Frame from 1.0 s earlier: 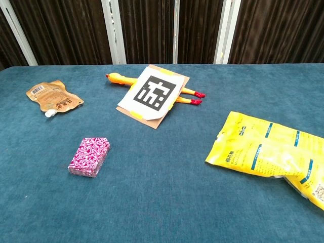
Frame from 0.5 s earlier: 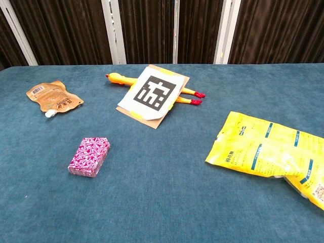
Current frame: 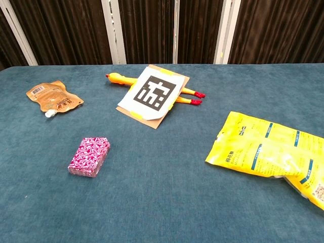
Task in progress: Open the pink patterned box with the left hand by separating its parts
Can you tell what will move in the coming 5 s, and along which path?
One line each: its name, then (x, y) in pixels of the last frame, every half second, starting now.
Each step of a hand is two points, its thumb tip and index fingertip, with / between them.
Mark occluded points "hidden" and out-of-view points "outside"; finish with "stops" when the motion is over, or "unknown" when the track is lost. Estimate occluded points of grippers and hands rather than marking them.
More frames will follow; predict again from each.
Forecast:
thin packet of pink patterned cards: (90, 153) (90, 153) (90, 153) (91, 154) (86, 143) (58, 135) (38, 154) stops
thick packet of pink patterned cards: (90, 156) (90, 156) (90, 156) (91, 156) (93, 153) (93, 153) (93, 153) (93, 153) (93, 153) (95, 152) (100, 149)
silver robot hand with black fingers: outside (23, 167)/(56, 112) (66, 176)/(97, 128) (80, 172)/(103, 138) (77, 160)/(99, 127) (47, 153)/(73, 116) (20, 169)/(51, 122) (37, 161)/(66, 116) (74, 170)/(103, 126) (86, 169)/(108, 133) (93, 166)/(113, 131)

